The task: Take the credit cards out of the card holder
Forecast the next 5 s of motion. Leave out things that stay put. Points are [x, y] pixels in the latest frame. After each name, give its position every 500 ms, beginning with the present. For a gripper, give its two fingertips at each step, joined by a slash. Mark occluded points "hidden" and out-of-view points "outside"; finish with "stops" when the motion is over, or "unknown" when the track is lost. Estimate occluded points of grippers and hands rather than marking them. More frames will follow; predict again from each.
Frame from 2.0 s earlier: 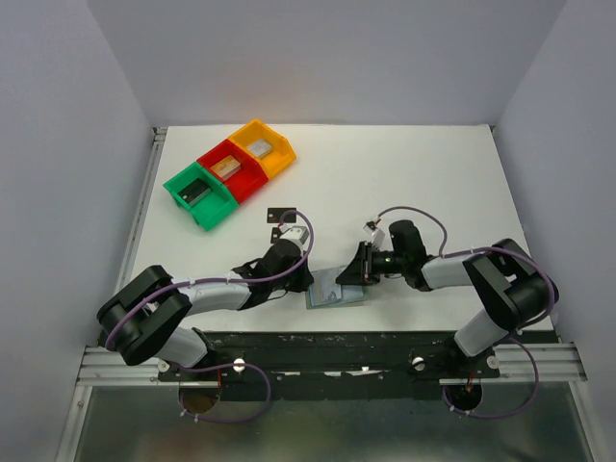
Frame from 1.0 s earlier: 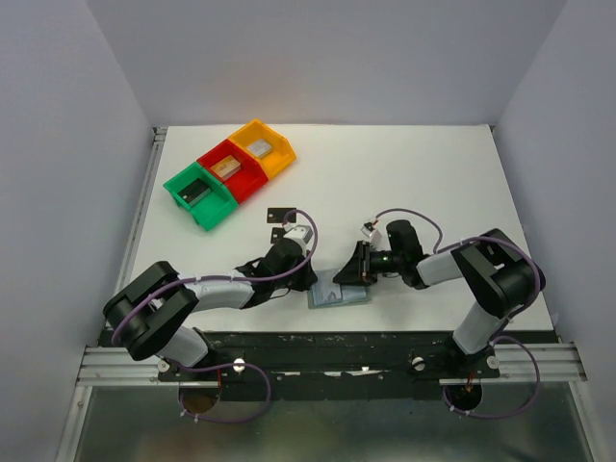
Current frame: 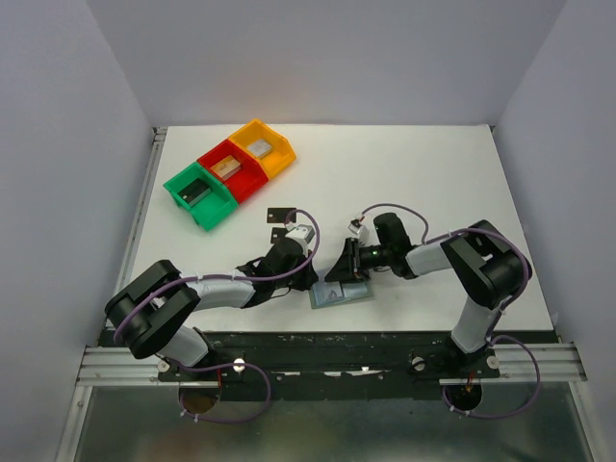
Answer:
silver credit card: [332, 287] [331, 288] [331, 287] [333, 285] [336, 284] [341, 281] [347, 280] [361, 268] [360, 256] [337, 289] [336, 292]
robot's left gripper: [318, 278]/[318, 278] [319, 278]/[319, 278] [319, 278]/[319, 278] [319, 278]/[319, 278] [319, 278]/[319, 278] [318, 278]/[318, 278] [316, 279]/[316, 279] [315, 280]/[315, 280] [311, 242]/[329, 249] [310, 256]/[317, 273] [318, 278]/[319, 285]
robot's right gripper: [325, 279]/[329, 282] [325, 282]/[329, 284] [328, 282]/[332, 284] [333, 279]/[336, 281] [335, 278]/[337, 279] [339, 277]/[341, 278] [345, 276]/[345, 276] [359, 268]/[359, 268] [360, 256]/[360, 256] [336, 291]/[336, 291] [333, 295]/[333, 295]

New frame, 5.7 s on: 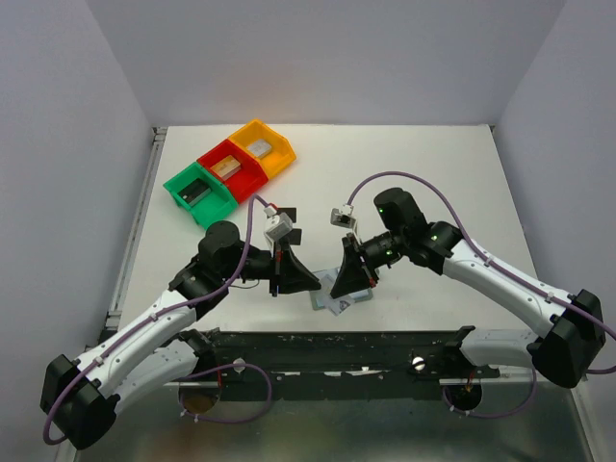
silver credit card: [335, 293] [316, 264] [307, 248] [304, 242] [305, 241] [308, 242] [325, 221] [356, 194] [363, 203] [363, 208] [363, 210]
robot's left gripper: [321, 285]/[321, 285] [302, 260]/[302, 260] [287, 244]/[287, 244] [286, 240]/[286, 240] [289, 241]/[289, 241] [290, 241]/[290, 241] [262, 222]/[274, 225] [262, 240]/[278, 238] [269, 247]/[284, 246] stops
robot's right gripper: [331, 295]/[331, 294] [344, 254]/[352, 244] [331, 250]/[335, 246] [329, 250]/[328, 246] [325, 247]/[325, 244] [324, 245]/[324, 245] [352, 215]/[352, 215] [364, 192]/[364, 192] [374, 203]/[374, 203] [374, 205]/[377, 207] [384, 205]/[391, 209]

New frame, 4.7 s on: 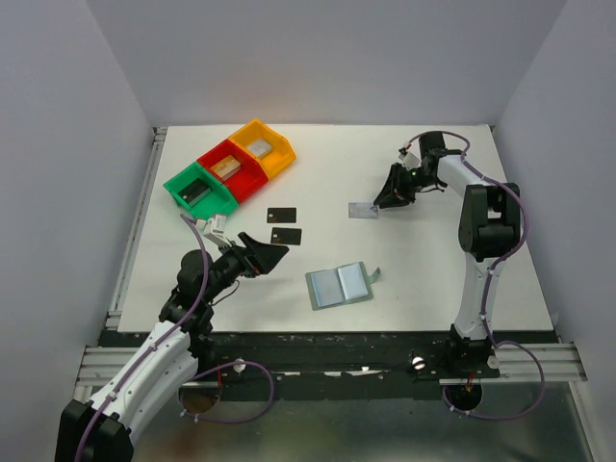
green card holder: [340, 286] [340, 286] [340, 286] [340, 286] [340, 286] [340, 286] [332, 289] [330, 288] stops
robot's left gripper: [271, 248]/[286, 246] [271, 249]/[287, 247] [294, 254]/[316, 254] [293, 257]/[316, 255] [292, 257]/[315, 256] [291, 258]/[313, 258] [293, 263]/[315, 265] [309, 271]/[324, 274] [308, 277]/[322, 280] [306, 281]/[321, 283] [305, 282]/[321, 285]
robot's right gripper: [375, 204]/[380, 207] [389, 202]/[397, 207] [359, 246]/[375, 247] [369, 268]/[386, 268] [371, 268]/[388, 269] [373, 275]/[377, 276] [368, 284]/[368, 284] [365, 281]/[365, 281] [364, 282]/[364, 282] stops

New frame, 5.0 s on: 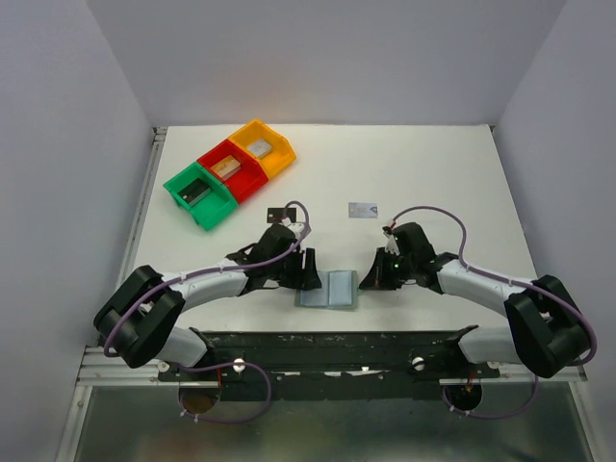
robot's left gripper: [306, 282]/[321, 285] [316, 283]/[331, 288] [320, 283]/[336, 289] [305, 273]/[327, 280] [299, 282]/[321, 288] [302, 283]/[323, 289] [308, 284]/[327, 290] [314, 286]/[332, 293] [322, 283]/[339, 292] [324, 281]/[341, 291] [329, 278]/[346, 288]

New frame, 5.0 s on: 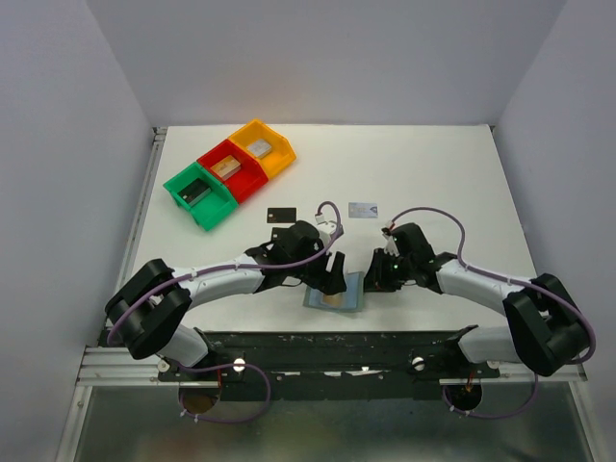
robot's left gripper: [329, 278]/[346, 288] [329, 278]/[346, 288] [329, 280]/[346, 290] [314, 276]/[333, 283] [308, 275]/[326, 281] [304, 284]/[318, 288] [303, 283]/[315, 287] [312, 272]/[317, 273] [316, 277]/[318, 278] [315, 282]/[315, 282] [316, 283]/[316, 283]
robot's right gripper: [359, 287]/[363, 288] [363, 272]/[371, 273] [360, 271]/[368, 272] [348, 281]/[353, 283] [344, 289]/[349, 291] [339, 280]/[344, 282] [337, 274]/[342, 275] [336, 288]/[342, 290] stops

